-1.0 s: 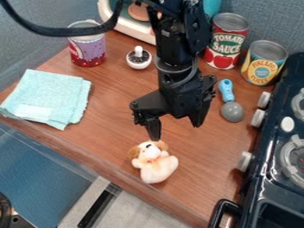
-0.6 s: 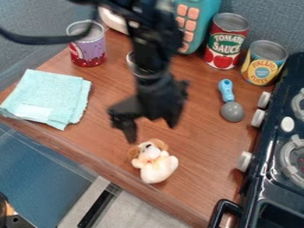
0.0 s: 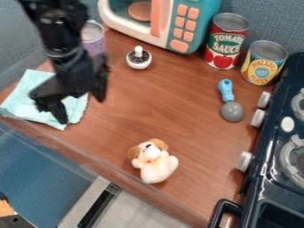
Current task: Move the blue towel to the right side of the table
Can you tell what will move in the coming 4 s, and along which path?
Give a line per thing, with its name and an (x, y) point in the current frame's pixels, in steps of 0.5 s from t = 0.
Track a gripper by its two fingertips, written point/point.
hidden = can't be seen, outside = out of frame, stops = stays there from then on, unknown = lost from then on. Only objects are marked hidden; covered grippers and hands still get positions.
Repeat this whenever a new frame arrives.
light blue towel: (49, 98) (49, 98) (49, 98) (49, 98) (51, 98) (75, 97) (134, 99) (190, 118) (195, 125)
gray spoon with blue handle: (230, 102) (230, 102) (230, 102) (230, 102) (230, 102) (230, 102) (230, 102) (236, 103) (238, 101)
black robot gripper: (63, 123)/(101, 101) (34, 99)/(66, 77) (38, 101)/(67, 81) (45, 108)/(72, 89) (55, 112)/(79, 95) (77, 110)/(101, 93) (134, 113)/(159, 98) (186, 131)/(217, 119) (191, 130)/(224, 118)

